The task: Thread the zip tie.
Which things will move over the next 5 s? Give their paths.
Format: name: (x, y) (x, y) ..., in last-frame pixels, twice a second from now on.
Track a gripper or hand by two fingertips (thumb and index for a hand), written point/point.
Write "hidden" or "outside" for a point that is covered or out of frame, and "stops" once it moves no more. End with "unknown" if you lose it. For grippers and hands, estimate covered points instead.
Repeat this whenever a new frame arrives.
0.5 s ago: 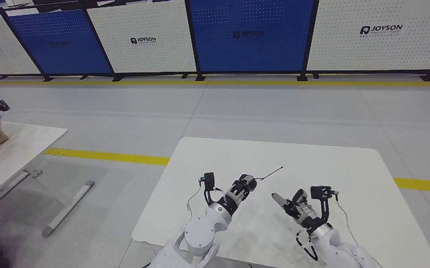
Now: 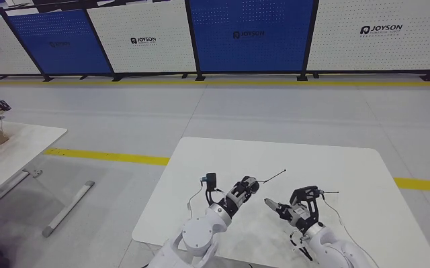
black zip tie: (274, 177) (277, 181) (281, 185) (282, 188) (279, 190) (277, 190) (276, 190) (274, 193) (274, 197) (270, 195) (257, 188)
black zip tie: (255, 181) (258, 185) (261, 188) (263, 190) (263, 191) (264, 192) (264, 191) (264, 190) (262, 190) (259, 187) (255, 181)
robot's left gripper: (255, 177)/(255, 177) (259, 180)/(259, 180) (261, 184)/(261, 183) (263, 185)/(263, 185) (264, 187)/(264, 187) (264, 187)/(264, 187) (265, 187)/(265, 187) (265, 186)/(265, 186) (263, 185)/(263, 185) (262, 186)/(262, 186) (254, 177)/(254, 177)
robot's right gripper: (265, 200)/(292, 194) (261, 200)/(283, 192) (266, 194)/(276, 189) (265, 195)/(278, 188) (266, 193)/(275, 188) (271, 191)/(271, 191) (270, 192)/(270, 192) (270, 193)/(270, 193) (271, 193)/(271, 193) (272, 193)/(272, 193) (272, 191)/(284, 186)

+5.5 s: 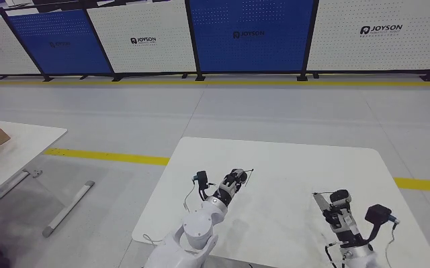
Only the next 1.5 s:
robot's right gripper: (315, 194)/(337, 190) (350, 195)/(362, 198) (350, 195)/(362, 198) unknown

